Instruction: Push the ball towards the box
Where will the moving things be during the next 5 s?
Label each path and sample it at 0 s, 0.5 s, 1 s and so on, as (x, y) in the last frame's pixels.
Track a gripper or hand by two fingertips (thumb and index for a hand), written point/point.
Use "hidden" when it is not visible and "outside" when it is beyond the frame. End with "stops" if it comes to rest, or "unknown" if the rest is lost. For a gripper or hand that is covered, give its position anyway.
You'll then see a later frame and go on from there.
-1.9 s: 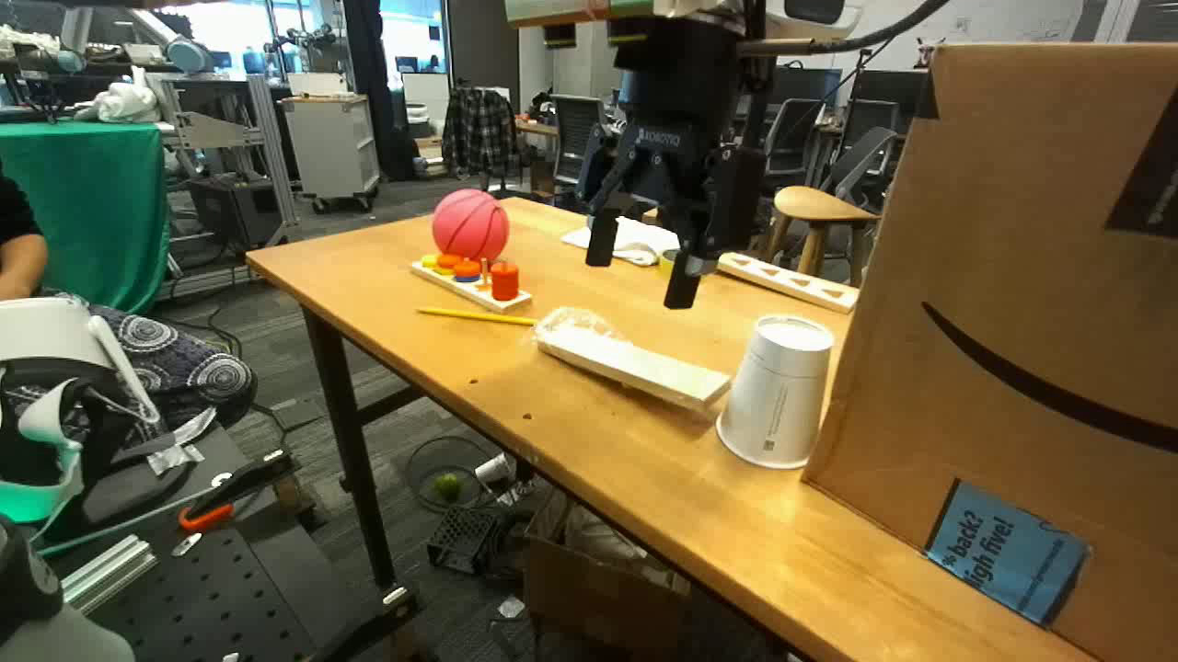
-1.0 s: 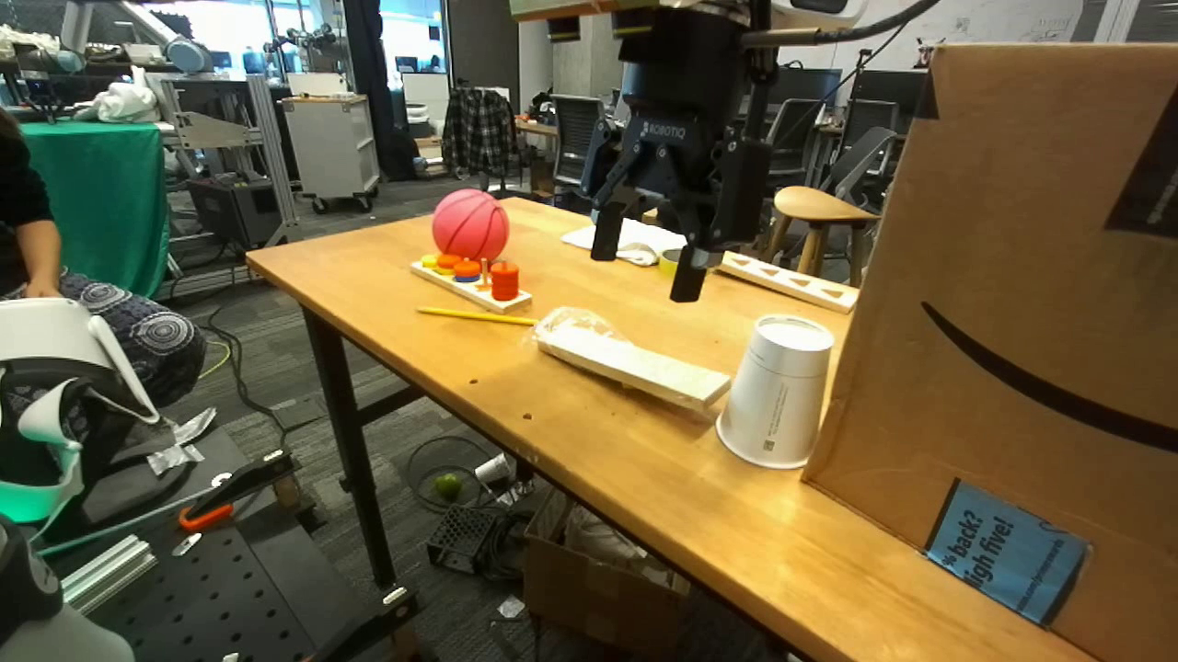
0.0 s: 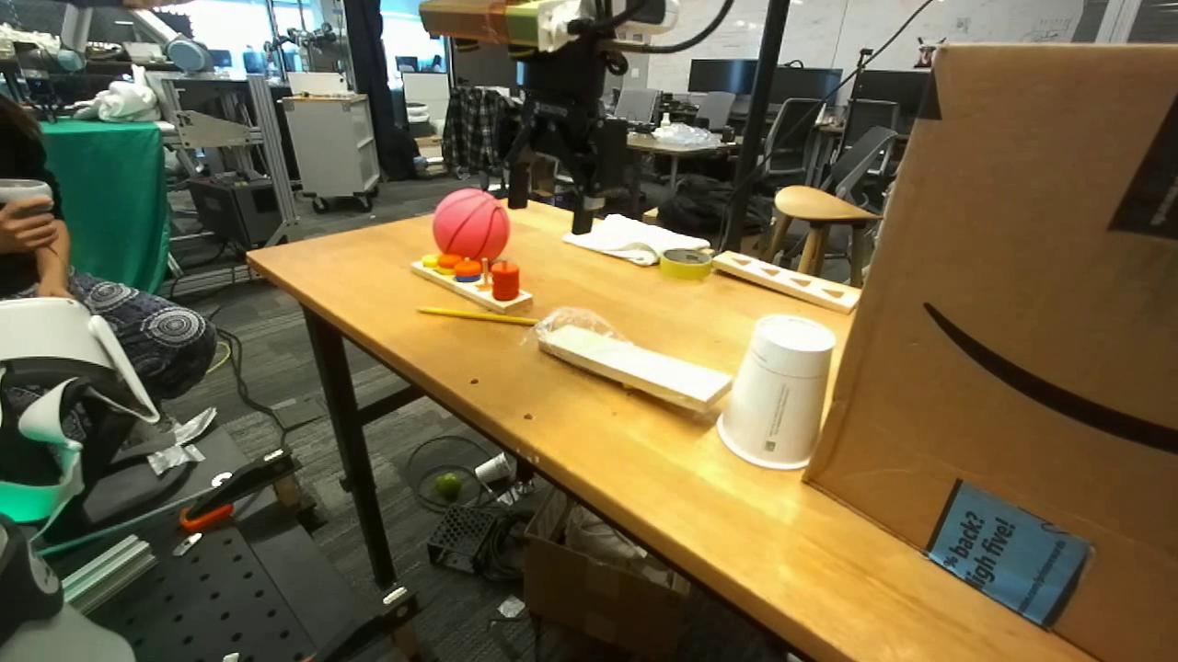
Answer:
pink basketball: (471, 226) (471, 226) (471, 226) (471, 226) (471, 226) (471, 226) (471, 226) (471, 226) (503, 232) (564, 247) (645, 284)
hand on the left: (26, 186)/(51, 199) (98, 193)/(128, 197) (151, 197)/(182, 197) (186, 212)/(214, 211) (193, 229)/(221, 232) (193, 236)/(221, 241) (191, 248)/(217, 254) (186, 264)/(211, 270) (85, 207)/(114, 215) (33, 179)/(68, 184) (51, 191)/(87, 193)
hand on the right: (70, 292)/(76, 305) (87, 271)/(100, 286) (107, 258)/(121, 271) stops
gripper: (580, 235)/(520, 213) (491, 185)/(435, 173) (420, 151)/(362, 145) (394, 133)/(335, 130) (416, 146)/(361, 142) (429, 173)/(376, 165) (426, 183)/(375, 171) (431, 198)/(380, 183) (469, 211)/(420, 196) (636, 168)/(578, 172) (652, 137)/(587, 152)

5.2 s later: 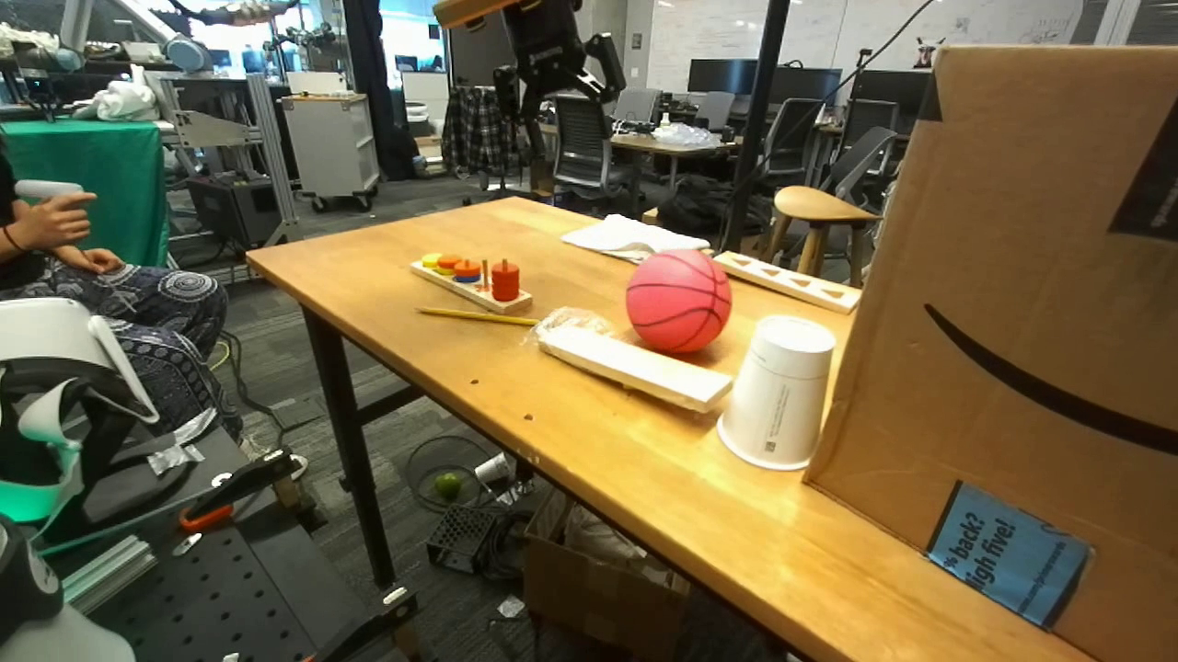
pink basketball: (679, 302) (693, 312) (707, 322) (639, 295) (604, 280) (595, 275) (599, 277) (606, 279) (672, 291) (719, 311) (749, 332)
hand on the left: (59, 195)/(96, 197) (61, 218)/(98, 222) (63, 241)/(101, 246) (52, 253)/(95, 260) (58, 244)/(100, 250) (66, 247)/(108, 251) (69, 265)/(108, 268) (64, 264)/(103, 270) (19, 189)/(41, 196) (14, 175)/(38, 183) (31, 196)/(66, 205)
gripper: (607, 139)/(544, 155) (563, 163)/(501, 177) (561, 187)/(498, 200) (593, 247)/(528, 253) (576, 256)/(510, 254) (553, 244)/(488, 239) (536, 247)/(472, 236) (541, 262)/(478, 250) (666, 230)/(594, 232) (797, 126)/(706, 156) (665, 154)/(591, 177)

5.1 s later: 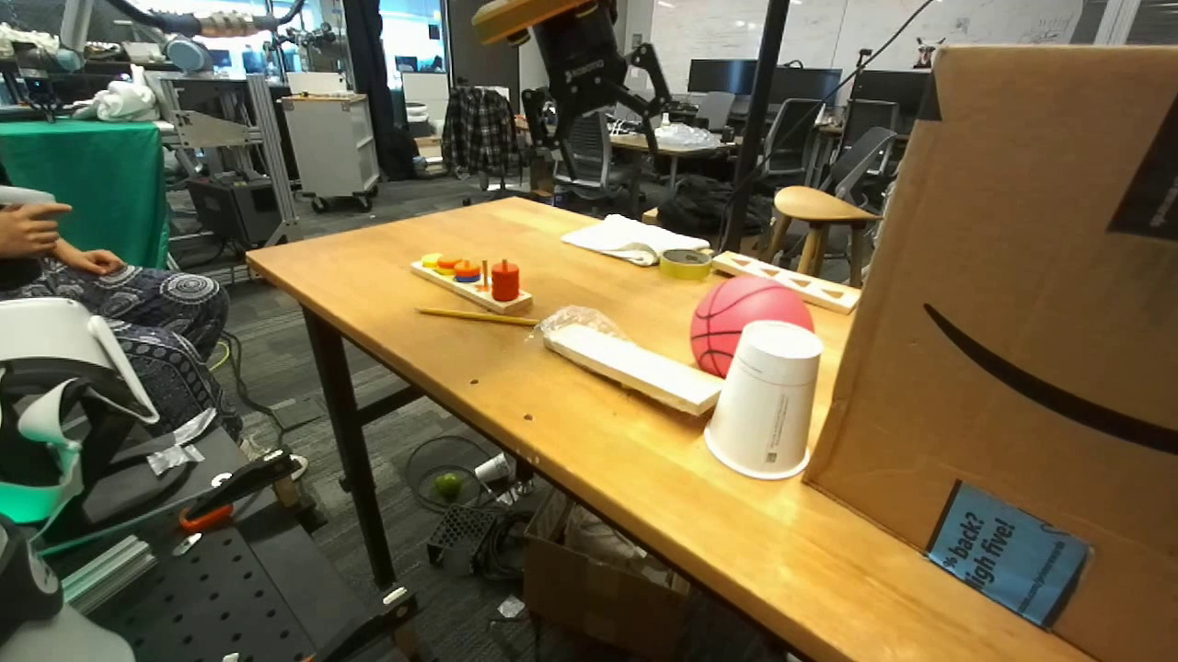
hand on the left: (33, 199)/(70, 208) (18, 243)/(55, 255) (18, 279)/(55, 294) (8, 281)/(38, 296) (6, 276)/(28, 288) (4, 238)/(24, 246) (3, 203)/(22, 213) (8, 225)/(35, 236) (14, 248)/(49, 260) (21, 264)/(57, 277) (14, 282)/(49, 295)
gripper: (654, 156)/(580, 179) (640, 189)/(567, 214) (638, 261)/(561, 278) (659, 310)/(579, 321) (696, 314)/(614, 322) (720, 291)/(639, 306) (726, 176)/(652, 228) (686, 113)/(633, 189) (663, 162)/(613, 233) (667, 202)/(615, 267) (702, 228)/(647, 289)

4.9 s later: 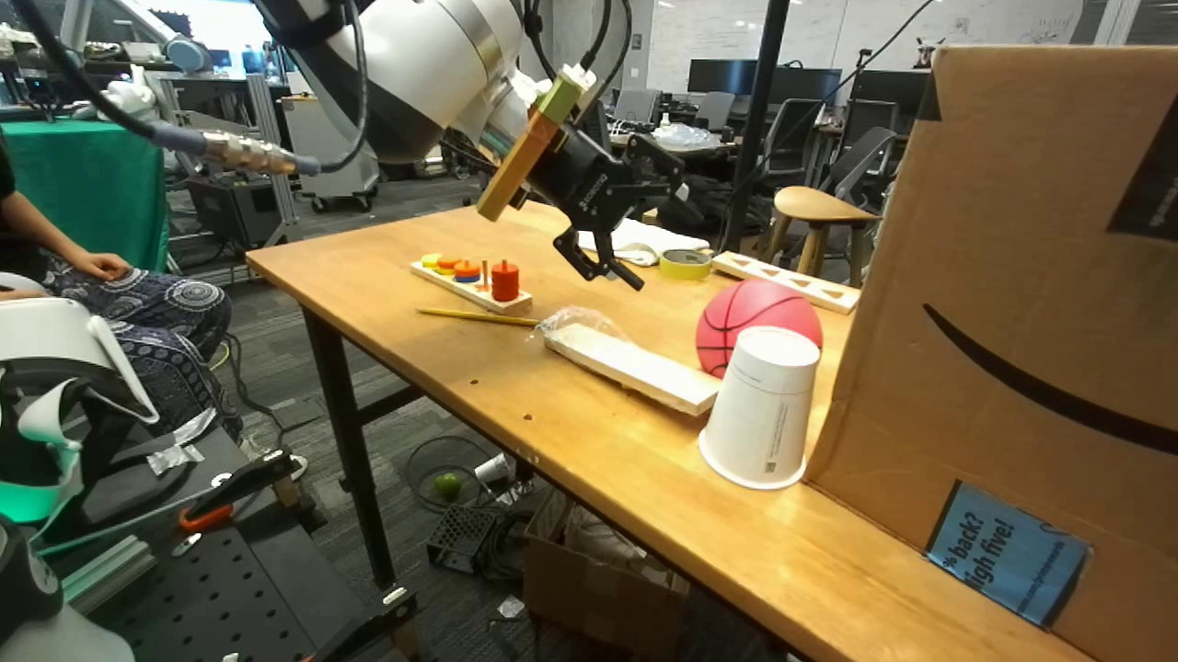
pink basketball: (758, 340) (758, 340) (758, 340) (758, 340) (758, 340) (758, 340) (758, 340) (766, 342) (790, 351) stops
hand on the left: (15, 283)/(50, 296) (12, 271)/(47, 286) (10, 259)/(44, 276) (10, 252)/(43, 269) (12, 248)/(45, 263) (18, 257)/(53, 272) (18, 277)/(53, 291) outside outside outside outside
hand on the right: (114, 259)/(129, 272) (116, 260)/(131, 273) (119, 261)/(133, 274) (126, 263)/(141, 275) (137, 266)/(152, 277) (144, 255)/(158, 265) (151, 227)/(164, 235) (135, 194)/(145, 203) (130, 186)/(140, 195) (128, 191)/(138, 200) (126, 196)/(136, 205)
gripper: (697, 223)/(643, 285) (727, 234)/(673, 296) (764, 156)/(720, 234) (782, 166)/(732, 247) (766, 170)/(711, 249) (729, 194)/(674, 266) (715, 217)/(660, 285) (742, 234)/(684, 299) (859, 220)/(789, 294) (876, 225)/(804, 299) (926, 212)/(849, 297)

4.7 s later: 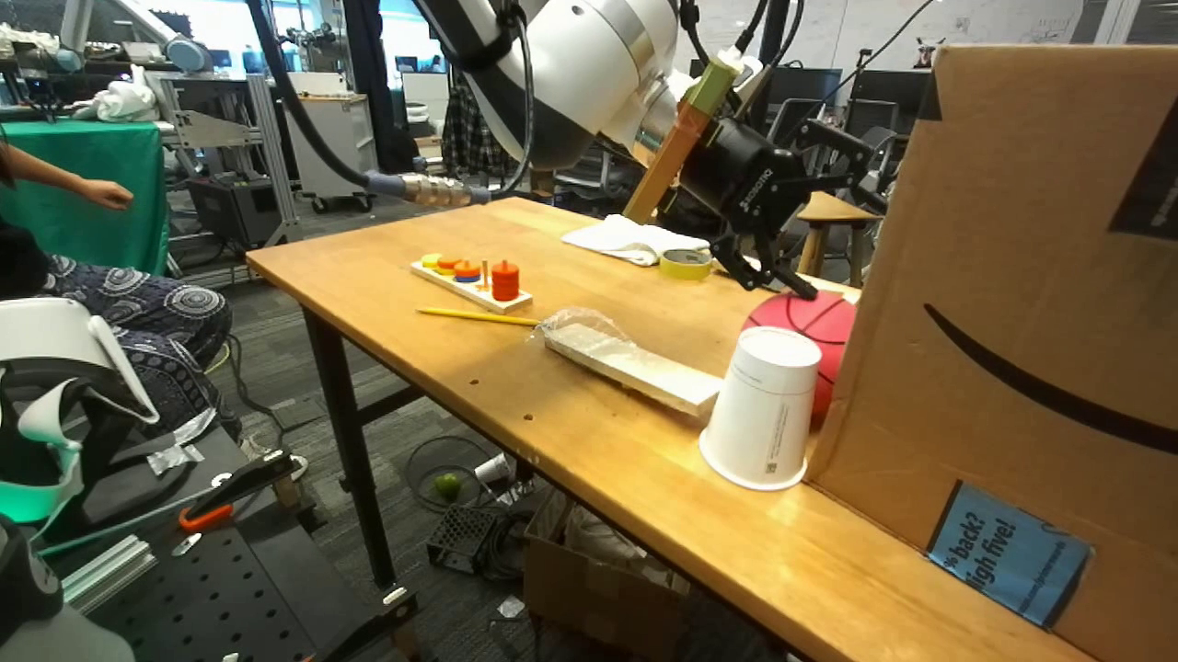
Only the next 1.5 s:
pink basketball: (806, 357) (792, 351) (783, 349) (769, 344)
hand on the right: (123, 191)/(133, 200) (131, 201)/(142, 211) (134, 223)/(145, 233) (107, 256)/(118, 269)
gripper: (891, 220)/(817, 296) (934, 214)/(856, 299) (908, 221)/(827, 297) (898, 222)/(817, 296)

